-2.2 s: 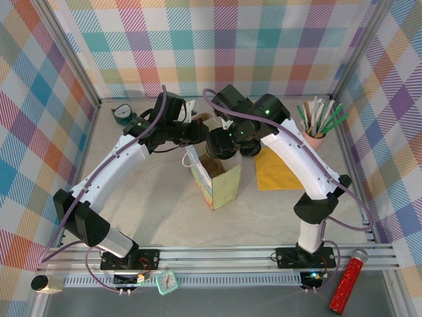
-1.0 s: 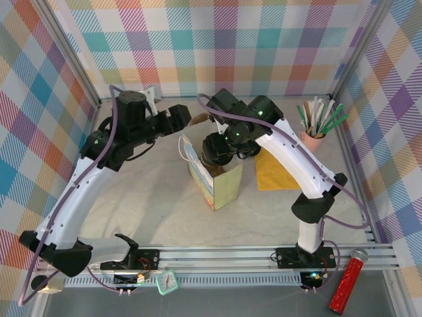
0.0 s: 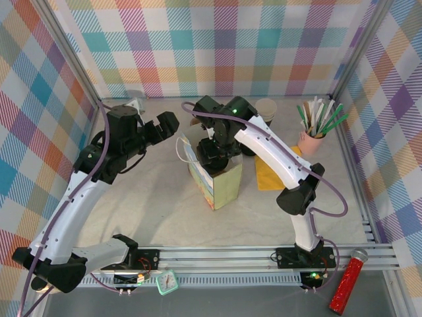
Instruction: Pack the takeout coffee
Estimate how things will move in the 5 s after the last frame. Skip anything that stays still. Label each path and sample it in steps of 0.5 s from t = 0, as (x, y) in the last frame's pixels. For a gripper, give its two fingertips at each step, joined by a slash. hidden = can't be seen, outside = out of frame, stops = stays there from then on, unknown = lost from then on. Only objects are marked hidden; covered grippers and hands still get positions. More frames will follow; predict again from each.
colorful paper bag: (214, 167) (214, 167) (214, 167) (215, 167) (217, 169) (218, 171) (220, 173) stops
coffee cup with black lid: (216, 166) (218, 168) (220, 170) (220, 170) (222, 172) (224, 174) (226, 176) stops
robot's left gripper: (151, 131)/(173, 119) (154, 139)/(175, 127) (158, 141)/(178, 130) (156, 140)/(174, 127) (175, 149)/(191, 138) (179, 157)/(196, 147) (168, 150)/(186, 139) (160, 142)/(179, 131) (157, 142)/(176, 131) stops
robot's right gripper: (207, 161)/(226, 155) (210, 166)/(228, 161) (210, 170)/(228, 165) (210, 170)/(228, 165) (211, 171)/(229, 166) (214, 177)/(232, 171) (217, 178)/(235, 172) (218, 178)/(236, 172) (220, 182)/(238, 175) stops

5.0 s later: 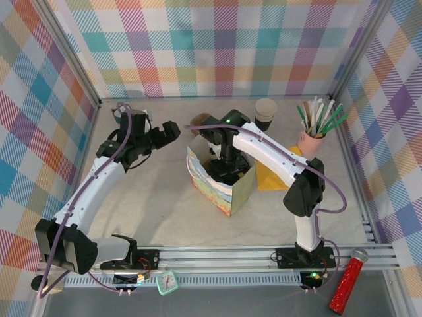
coffee cup with black lid: (228, 178) (229, 178) (229, 178) (230, 178) (231, 178) (232, 177) (234, 177) stops
robot's right gripper: (221, 185)/(238, 178) (221, 186)/(238, 179) (221, 186)/(238, 179) (224, 188)/(241, 181) (225, 188)/(242, 181) (226, 188)/(243, 181) (229, 187)/(246, 180) (229, 187)/(246, 180) (229, 187)/(246, 180) (229, 185)/(246, 178) (229, 181)/(247, 174)

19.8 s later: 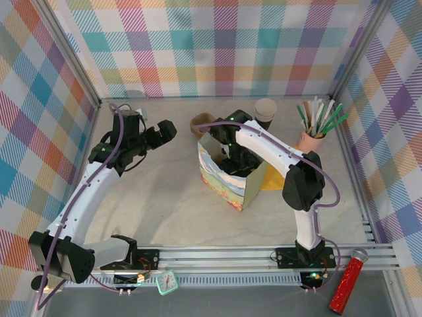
robot's right gripper: (233, 183)/(253, 175) (232, 184)/(254, 174) (232, 183)/(254, 173) (230, 180)/(253, 170) (227, 175)/(251, 166) (229, 179)/(252, 170) (227, 177)/(250, 168) (226, 176)/(249, 167) (222, 173)/(245, 165) (220, 170)/(243, 162) (221, 169)/(243, 161)

